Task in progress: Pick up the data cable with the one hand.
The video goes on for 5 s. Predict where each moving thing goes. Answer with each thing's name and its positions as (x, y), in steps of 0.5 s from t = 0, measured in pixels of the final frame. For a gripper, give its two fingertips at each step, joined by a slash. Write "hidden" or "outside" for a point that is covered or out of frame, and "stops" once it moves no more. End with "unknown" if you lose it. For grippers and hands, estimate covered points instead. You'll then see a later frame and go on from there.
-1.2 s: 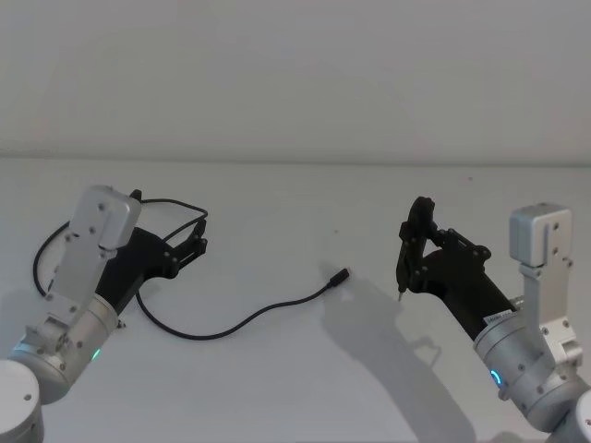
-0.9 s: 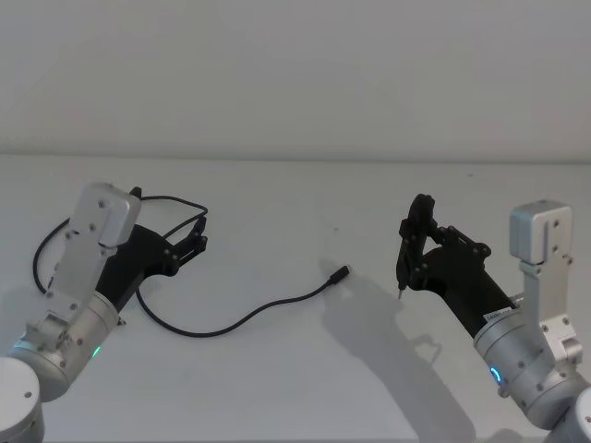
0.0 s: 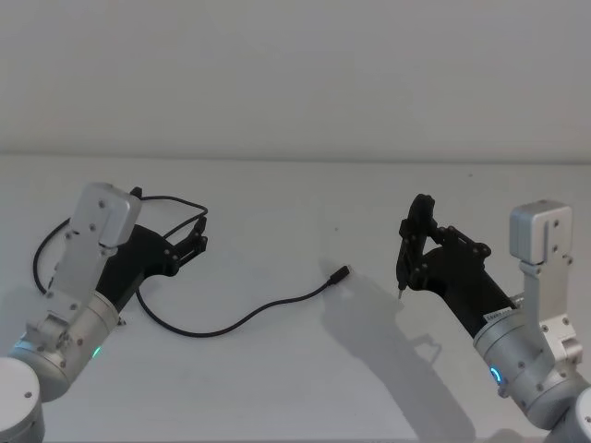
robot's left gripper: (139, 190)/(200, 220) (167, 197)/(225, 231) (204, 215)/(256, 258) (208, 236)/(247, 290) (217, 242)/(248, 297) (237, 256)/(263, 310) (244, 264)/(269, 315) (250, 263)/(277, 310) (252, 263)/(281, 307) stops

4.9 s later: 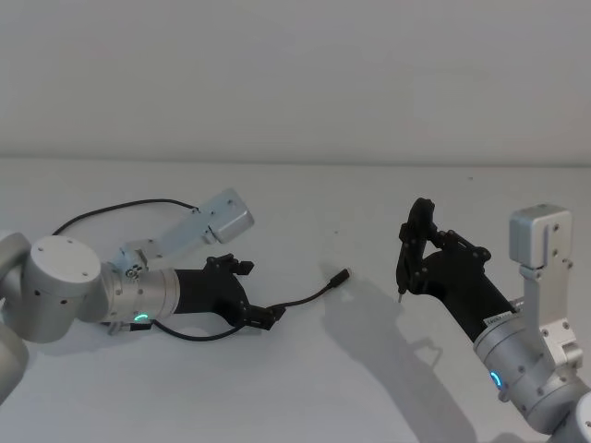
black data cable: (171, 269) (171, 269) (170, 265) (169, 263) (169, 262) (170, 260) (178, 261) (186, 262) stops
black electric screwdriver: (414, 244) (414, 244) (414, 244) (413, 241) (413, 238) (416, 229) (430, 191) (444, 153) (449, 138) stops
robot's left gripper: (254, 265)/(282, 308) (254, 267)/(282, 310) (260, 276)/(277, 302) (264, 286)/(269, 293) (265, 288)/(266, 291) (272, 275)/(274, 278) (289, 252)/(291, 255) (295, 245)/(296, 249) stops
robot's right gripper: (405, 224)/(422, 219) (405, 224)/(422, 219) (405, 224)/(422, 219) (405, 224)/(422, 219) (405, 224)/(422, 219) (404, 206)/(421, 201) (414, 156)/(432, 151) (438, 118)/(458, 113) (446, 111)/(465, 107) (445, 113)/(463, 110) (445, 115)/(462, 113)

